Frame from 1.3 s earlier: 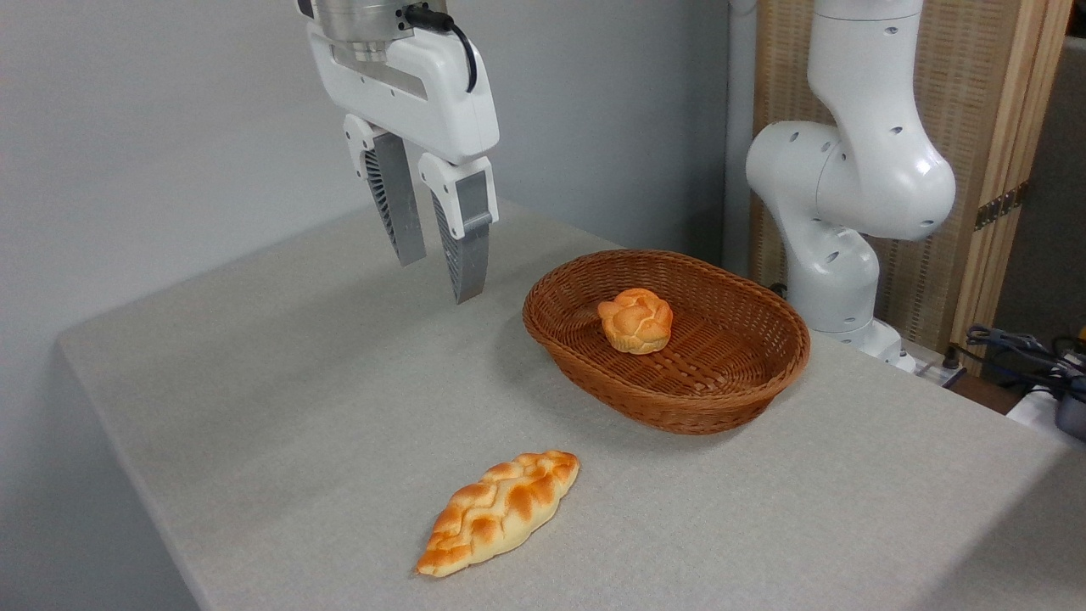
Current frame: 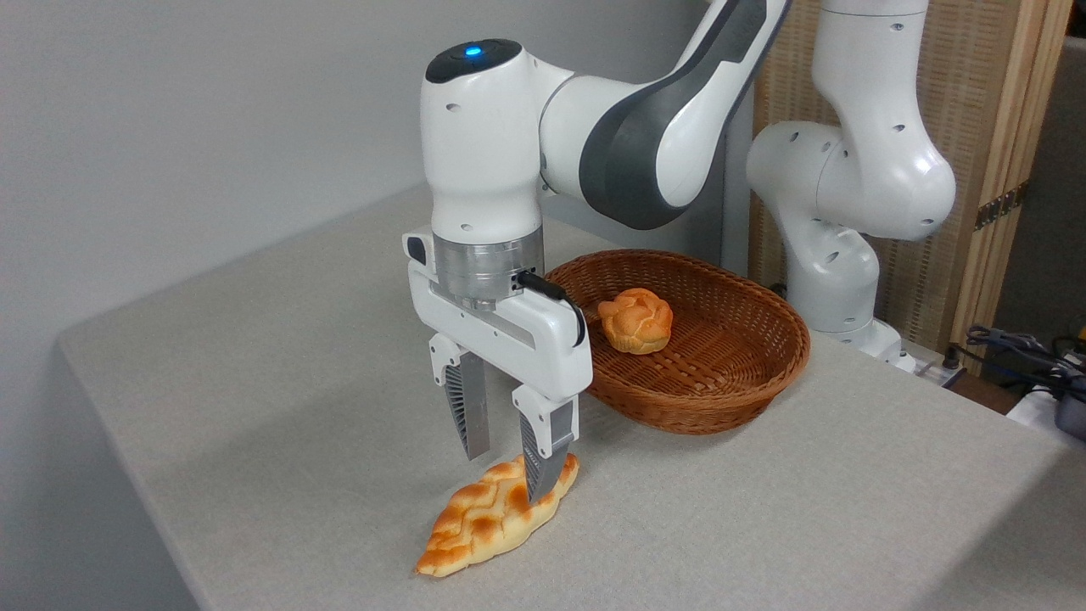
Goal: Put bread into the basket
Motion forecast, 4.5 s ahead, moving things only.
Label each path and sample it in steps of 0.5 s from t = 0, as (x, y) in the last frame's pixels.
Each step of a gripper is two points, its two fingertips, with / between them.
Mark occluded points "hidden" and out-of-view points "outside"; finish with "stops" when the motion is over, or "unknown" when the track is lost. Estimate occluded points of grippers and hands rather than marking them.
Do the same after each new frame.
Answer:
long braided bread loaf: (499, 511) (499, 511) (497, 513) (495, 434) (662, 341) (708, 338) (708, 338) (717, 349) (725, 358) (725, 358)
robot gripper: (477, 455)/(540, 499) (489, 470)/(550, 513) (504, 482)/(535, 506) (504, 399)/(529, 417) (667, 314)/(689, 330) (711, 322)/(735, 339) (706, 319)/(738, 341) (590, 284)/(638, 325) (483, 263)/(543, 317) (426, 290)/(482, 336)

